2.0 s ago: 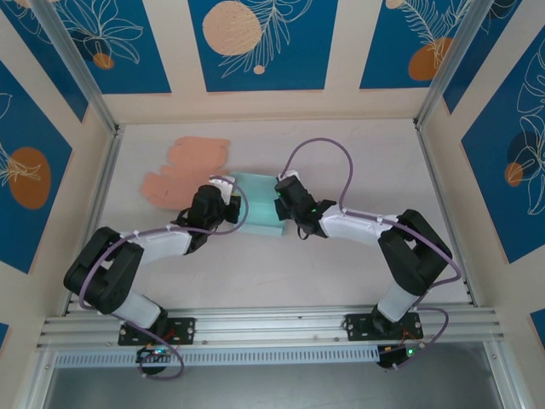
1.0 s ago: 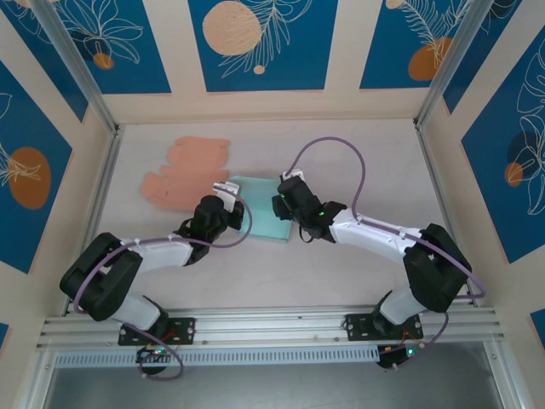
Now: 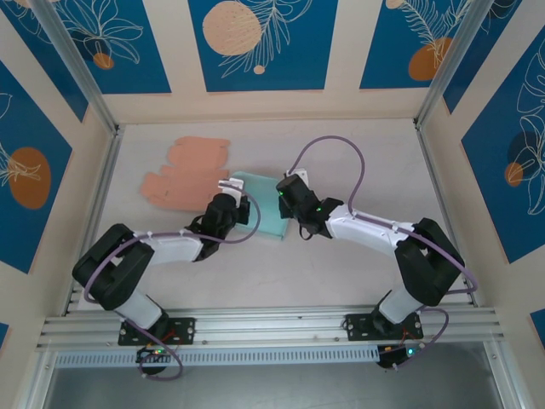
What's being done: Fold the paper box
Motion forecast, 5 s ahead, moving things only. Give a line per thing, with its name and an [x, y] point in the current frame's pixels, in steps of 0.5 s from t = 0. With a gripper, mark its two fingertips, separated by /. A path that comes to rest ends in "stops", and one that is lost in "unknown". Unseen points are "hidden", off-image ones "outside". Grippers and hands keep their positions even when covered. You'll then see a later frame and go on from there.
light blue paper box: [261, 207] [265, 202] [269, 196] [266, 200] [267, 205] [267, 205] [266, 205] [266, 206] [266, 208] [268, 210] [270, 213]
robot's left gripper: [244, 195]/[244, 195] [255, 181]/[255, 181] [253, 186]/[253, 186] [250, 191]/[250, 191] [248, 195]/[248, 195] [246, 204]/[249, 204] [231, 216]/[252, 221] [200, 216]/[223, 215] [231, 171]/[253, 175] [257, 196]/[268, 198] [260, 200]/[270, 201]
robot's right gripper: [290, 198]/[292, 197] [301, 172]/[301, 172] [297, 183]/[298, 183] [293, 189]/[294, 189] [291, 196]/[291, 196] [291, 206]/[292, 206] [291, 208]/[291, 208] [290, 208]/[291, 208] [290, 211]/[291, 211] [281, 220]/[296, 219] [276, 230]/[304, 226]

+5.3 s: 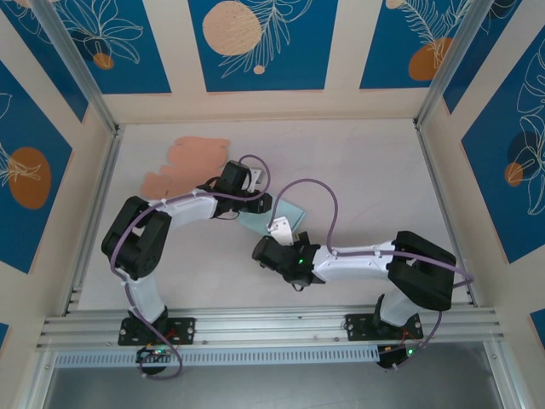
light blue paper box: [271, 215] [269, 215] [266, 214] [264, 213] [263, 211] [263, 208] [263, 208] [267, 200] [267, 200] [267, 198] [268, 194]
robot's left gripper: [260, 202]/[270, 203] [259, 201]/[269, 202] [244, 198]/[259, 200] [236, 205]/[249, 207] [240, 198]/[251, 199] [219, 199]/[238, 196] [202, 198]/[222, 193] [199, 198]/[218, 192] [193, 195]/[213, 189] stops
robot's right gripper: [266, 245]/[296, 235] [284, 227]/[307, 229] [286, 226]/[305, 229] [284, 223]/[299, 225] [267, 228]/[291, 218] [259, 232]/[276, 212] [259, 228]/[267, 215] [259, 216]/[259, 215] [253, 219]/[261, 202] [259, 217]/[265, 205] [261, 201]/[261, 200]

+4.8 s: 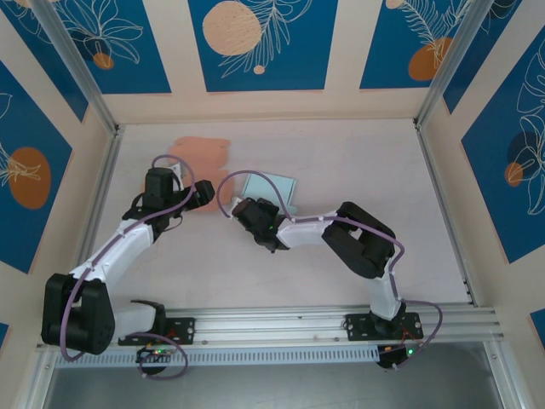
light blue paper box: [267, 195] [268, 193] [267, 206] [275, 231] [271, 229] [270, 228] [269, 228] [268, 225] [269, 220] [270, 216] [271, 216]
robot's left gripper: [190, 195]/[209, 188] [188, 194]/[208, 186] [187, 192]/[206, 186] [213, 198]/[227, 200] [229, 200]/[233, 214] [234, 200]/[239, 213] [243, 202]/[246, 209] [242, 210]/[242, 210] [243, 210]/[243, 210] [245, 203]/[245, 203] [246, 201]/[246, 201]
robot's right gripper: [260, 208]/[262, 202] [260, 199]/[260, 199] [261, 201]/[262, 201] [273, 218]/[274, 218] [269, 215]/[269, 215] [268, 214]/[268, 214] [267, 214]/[267, 213] [266, 223]/[272, 212] [281, 195]/[298, 184] [295, 204]/[313, 194] [286, 200]/[302, 189]

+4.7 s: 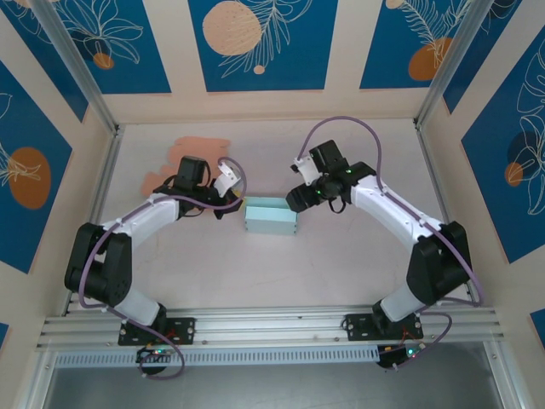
robot's right gripper: [292, 202]/[310, 191] [286, 201]/[299, 192] [286, 204]/[296, 198] [292, 205]/[300, 201] [294, 207]/[301, 204] [295, 202]/[300, 201] [288, 201]/[296, 200] stops

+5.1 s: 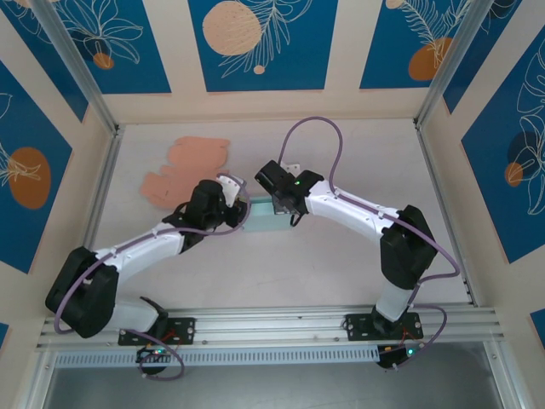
light blue paper box: [267, 214] [261, 215] [260, 215] [260, 215] [259, 214] [258, 213] stops
robot's left gripper: [241, 200]/[249, 204] [232, 197]/[243, 202] [223, 198]/[230, 203] [225, 201]/[232, 205] [228, 204]/[228, 204] [230, 203]/[230, 203] [232, 198]/[232, 198] [233, 199]/[233, 199] [229, 201]/[229, 201] [229, 204]/[229, 204] [230, 207]/[230, 207]
robot's right gripper: [292, 200]/[292, 200] [286, 201]/[287, 201] [285, 202]/[286, 202] [285, 202]/[285, 202] [284, 202]/[285, 202] [284, 202]/[284, 202] [285, 202]/[286, 202] [285, 201]/[285, 201] [282, 201]/[283, 201] [281, 202]/[281, 202] [280, 212]/[281, 211]

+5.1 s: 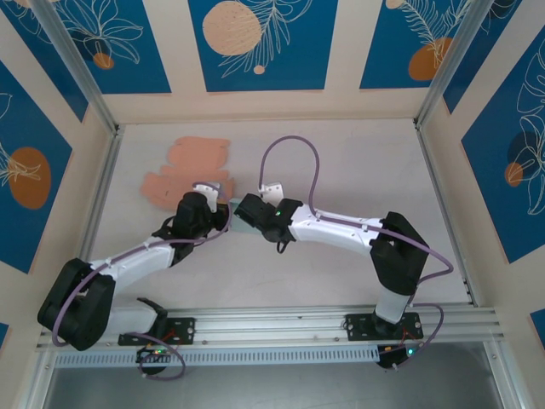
light blue paper box: [255, 216] [256, 214] [255, 214] [255, 215] [253, 216] [251, 216] [251, 215] [250, 214] [249, 214] [248, 221] [246, 227]
robot's left gripper: [230, 207]/[230, 207] [230, 207]/[230, 207] [230, 207]/[230, 207] [229, 207]/[231, 207] [217, 215]/[243, 220] [214, 203]/[241, 203] [220, 208]/[233, 206] [225, 205]/[229, 204] [225, 206]/[228, 205] [223, 214]/[225, 213] [220, 220]/[223, 219]
robot's right gripper: [277, 214]/[282, 213] [264, 218]/[283, 213] [267, 192]/[291, 193] [265, 202]/[284, 205] [264, 201]/[281, 205] [261, 201]/[277, 205] [262, 202]/[276, 205] [267, 202]/[276, 205] [268, 203]/[276, 206] [267, 214]/[275, 214] [267, 218]/[273, 218]

